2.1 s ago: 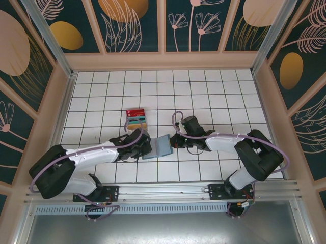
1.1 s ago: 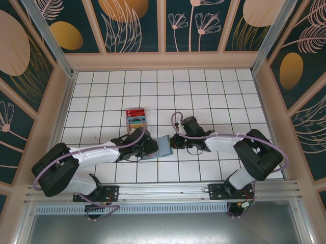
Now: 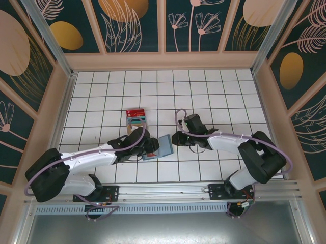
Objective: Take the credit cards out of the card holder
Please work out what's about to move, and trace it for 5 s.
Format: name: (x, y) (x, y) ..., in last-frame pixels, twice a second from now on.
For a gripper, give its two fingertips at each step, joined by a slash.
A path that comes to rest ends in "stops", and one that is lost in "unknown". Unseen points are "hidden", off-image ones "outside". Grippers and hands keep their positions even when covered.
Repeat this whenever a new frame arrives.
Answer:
red credit card: (151, 148) (151, 148) (151, 148) (151, 148) (151, 148) (151, 148) (152, 148) (154, 148) (160, 143) (167, 135) (167, 129)
robot's left gripper: (152, 146)/(157, 144) (160, 145)/(165, 144) (161, 143)/(166, 142) (145, 151)/(146, 150) (147, 152)/(147, 151) (146, 153)/(146, 153) (147, 153)/(147, 152) (146, 153)/(147, 152) (146, 153)/(146, 152) (147, 147)/(153, 145) (155, 131)/(158, 128)
robot's right gripper: (172, 140)/(174, 141) (172, 137)/(175, 137) (173, 136)/(176, 137) (162, 138)/(164, 138) (157, 144)/(159, 144) (156, 147)/(158, 147) (157, 148)/(157, 148) (158, 147)/(158, 147) (165, 145)/(165, 145) (172, 134)/(172, 134) (172, 128)/(172, 128)

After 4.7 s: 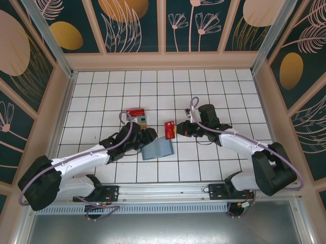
red credit card: (170, 130) (165, 128) (164, 128) (160, 126) (147, 118) hidden hidden hidden hidden hidden hidden
robot's left gripper: (152, 136)/(156, 133) (156, 129)/(159, 127) (159, 127)/(159, 126) (156, 125)/(157, 125) (142, 114)/(142, 114) (138, 111)/(139, 111) (137, 108)/(137, 108) (139, 113)/(139, 113) (139, 111)/(139, 111) (139, 111)/(140, 111) (139, 115)/(139, 115)
robot's right gripper: (174, 130)/(174, 130) (170, 127)/(170, 127) (170, 127)/(170, 127) (168, 127)/(173, 130) (169, 124)/(176, 126) (172, 122)/(179, 123) (174, 120)/(181, 121) stops

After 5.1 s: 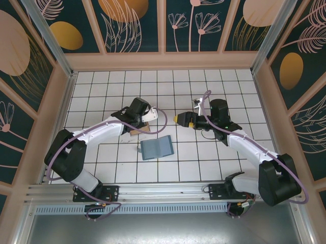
robot's left gripper: (139, 115)/(139, 115) (133, 108)/(135, 114) (131, 93)/(141, 106) (128, 92)/(142, 96) (131, 126)/(141, 124) (139, 143)/(148, 139) (143, 147)/(150, 144) (142, 151)/(149, 147) (144, 151)/(151, 148) (147, 150)/(157, 145) (143, 149)/(153, 144)
robot's right gripper: (174, 119)/(182, 121) (174, 119)/(182, 121) (175, 118)/(183, 120) (172, 127)/(179, 127) (171, 142)/(175, 142) (171, 148)/(174, 148) (171, 148)/(171, 148) stops

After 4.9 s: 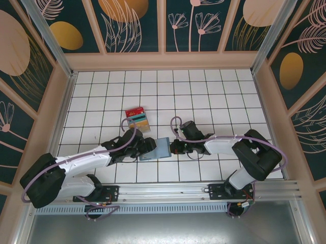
robot's left gripper: (143, 149)/(154, 145) (141, 149)/(151, 144) (142, 150)/(152, 145) (141, 151)/(151, 146) (143, 150)/(153, 146) (145, 149)/(159, 143) (144, 147)/(158, 142) (141, 148)/(145, 146) (143, 150)/(144, 150) (143, 149)/(144, 149) (142, 153)/(142, 153)
robot's right gripper: (170, 150)/(170, 150) (170, 150)/(170, 150) (170, 150)/(170, 150) (170, 150)/(170, 150) (170, 150)/(170, 150) (170, 150)/(170, 150) (170, 149)/(170, 149) (167, 136)/(170, 136) (157, 143)/(159, 143) (155, 145)/(156, 146) (154, 147)/(156, 147)

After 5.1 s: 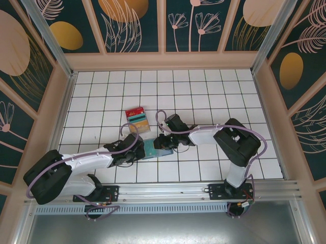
teal credit card: (150, 148) (150, 148) (151, 147) (152, 147) (153, 147) (155, 146) (162, 143) (167, 137) (164, 130) (159, 125) (157, 123)
robot's left gripper: (142, 153)/(143, 153) (143, 153)/(143, 153) (143, 153)/(143, 153) (143, 153)/(143, 153) (143, 153)/(143, 153) (143, 153)/(143, 153) (142, 154)/(143, 153) (142, 149)/(146, 148) (147, 129)/(149, 126) (151, 127)/(153, 124) (153, 123)/(153, 123)
robot's right gripper: (154, 147)/(156, 147) (154, 147)/(156, 147) (155, 147)/(155, 147) (158, 146)/(158, 146) (156, 146)/(158, 147) (159, 145)/(159, 146) (166, 144)/(166, 144) (171, 137)/(171, 137) (168, 126)/(168, 126) (165, 125)/(165, 125) (164, 125)/(164, 125)

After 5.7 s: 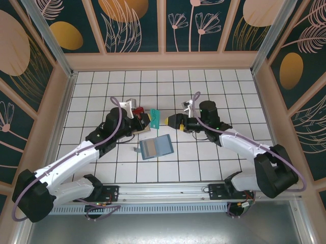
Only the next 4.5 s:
robot's left gripper: (150, 116)/(150, 116) (138, 111)/(138, 111) (137, 112)/(138, 112) (139, 116)/(139, 116) (139, 119)/(139, 119) (136, 113)/(137, 118) (136, 98)/(142, 107) (136, 98)/(139, 100) (141, 117)/(141, 117) (139, 118)/(139, 119)
robot's right gripper: (165, 122)/(172, 125) (173, 118)/(181, 120) (176, 116)/(184, 118) (176, 116)/(184, 118) (176, 116)/(184, 119) (175, 117)/(184, 120) (175, 118)/(184, 121) (170, 123)/(180, 125) stops

